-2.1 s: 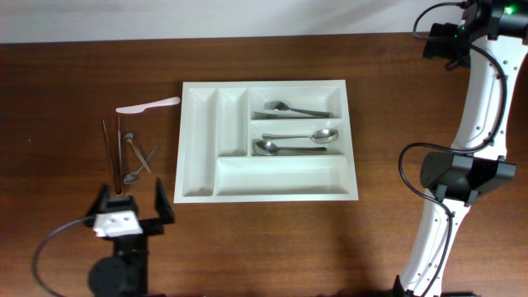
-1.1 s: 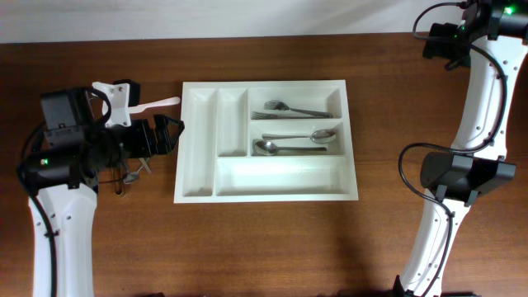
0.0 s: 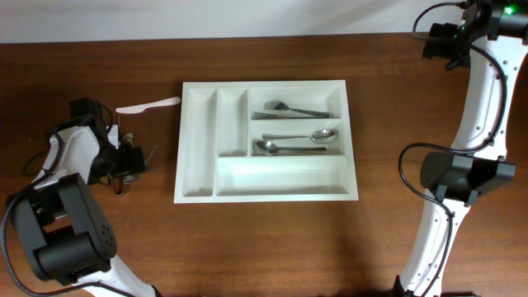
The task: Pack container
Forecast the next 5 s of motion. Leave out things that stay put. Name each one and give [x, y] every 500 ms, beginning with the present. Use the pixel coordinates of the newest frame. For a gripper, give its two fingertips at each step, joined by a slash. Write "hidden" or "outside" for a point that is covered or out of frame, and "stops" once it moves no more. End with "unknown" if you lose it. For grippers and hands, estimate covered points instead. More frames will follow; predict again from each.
metal tongs: [115, 158] [115, 158] [113, 157] [109, 143] [103, 109] [142, 94] [220, 135] [271, 166] [272, 171] [277, 173] [280, 179]
robot's left gripper: [100, 180]/[138, 171] [93, 178]/[128, 170] [108, 173]/[119, 170] [111, 171]/[113, 171] [85, 129]/[89, 128] [153, 100]/[156, 101] [249, 134]/[250, 138] [252, 171]/[252, 175] [259, 164]/[258, 168] [263, 171]/[262, 175] [267, 163]/[264, 184]

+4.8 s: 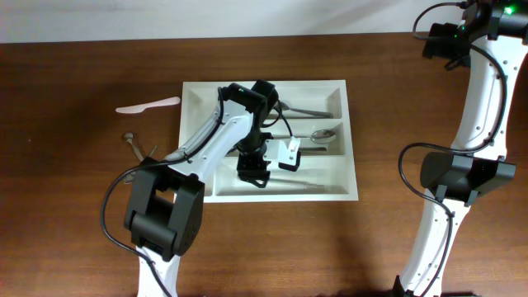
small metal teaspoon: [136, 150] [136, 150] hidden [136, 150] [136, 150] [136, 150] [137, 151] [135, 139] [142, 123] [174, 131] [197, 136]
robot's left gripper: [267, 165]/[264, 186] [265, 114]/[268, 140] [162, 88]/[198, 102] [138, 113]/[174, 109] [125, 151]/[152, 133] [122, 158]/[139, 141] [130, 148]/[131, 148] [130, 148]/[130, 148] [144, 115]/[144, 115] [197, 117]/[197, 117] [191, 129]/[209, 130]

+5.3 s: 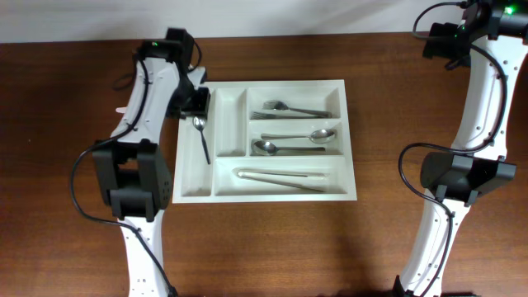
pale pink plastic knife: [148, 106] [148, 106] [148, 106] [148, 106] [147, 111] [147, 116] [140, 123] [130, 127] [130, 126] stops
robot's left gripper: [188, 118]/[206, 119] [119, 103]/[138, 97] [117, 120]/[132, 117] [123, 112]/[139, 101] [154, 114]/[167, 97] [146, 127]/[156, 114] [137, 127]/[142, 121] [130, 128]/[132, 126] [130, 128]/[132, 127] [131, 128]/[133, 127] [128, 130]/[137, 129]

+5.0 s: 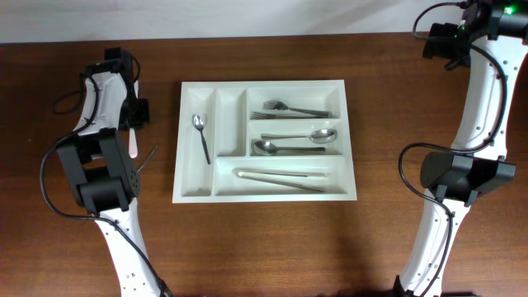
pale pink plastic knife: [133, 124] [136, 126] [141, 125] [142, 119] [139, 81] [219, 90] [226, 114] [240, 122] [230, 127] stops
robot's left gripper: [128, 130]/[137, 129] [132, 143]/[151, 141] [141, 144]/[150, 143] [143, 139]/[147, 138] [141, 99]/[146, 99] [217, 108]/[223, 108] [223, 130]/[228, 130] [238, 137]/[243, 137] [226, 134]/[240, 134] [170, 91]/[186, 88] [125, 94]/[140, 89]

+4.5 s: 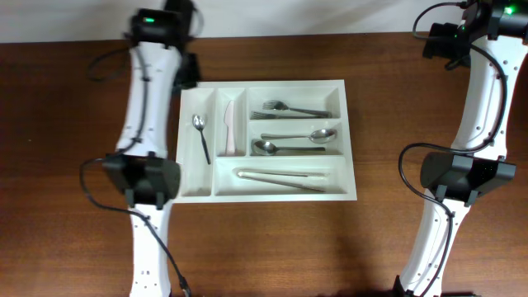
small metal teaspoon: hidden [141, 167] [141, 167] [141, 167] [141, 167] [138, 175] [136, 178] [134, 180] [135, 180] [142, 179] [152, 184]
robot's left gripper: [170, 91]/[186, 88] [125, 94]/[140, 89] [123, 139]/[138, 136] [115, 176]/[140, 173] [135, 182]/[155, 175] [123, 186]/[141, 177] [116, 182]/[133, 172] [104, 185]/[121, 173] [111, 190]/[126, 180] [118, 187]/[121, 184] [116, 184]/[124, 178]

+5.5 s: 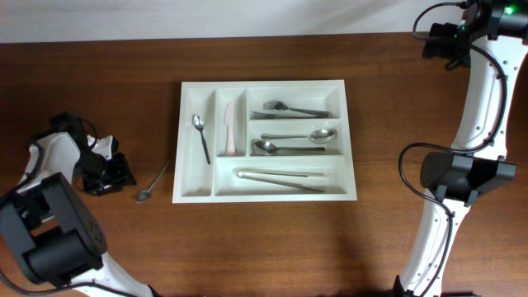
small metal teaspoon: [152, 184] [152, 184] [152, 184] [152, 184] [153, 183] [154, 182] [148, 170] [130, 139] [162, 104] [188, 111] [202, 138]
robot's left gripper: [123, 188]/[135, 183] [128, 195]/[141, 190] [127, 200]/[140, 194] [135, 199]/[146, 191] [139, 199]/[145, 195] [141, 197]/[143, 196] [140, 185]/[140, 185] [126, 155]/[126, 155] [154, 121]/[154, 121] [184, 132]/[184, 132] [188, 151]/[205, 140]

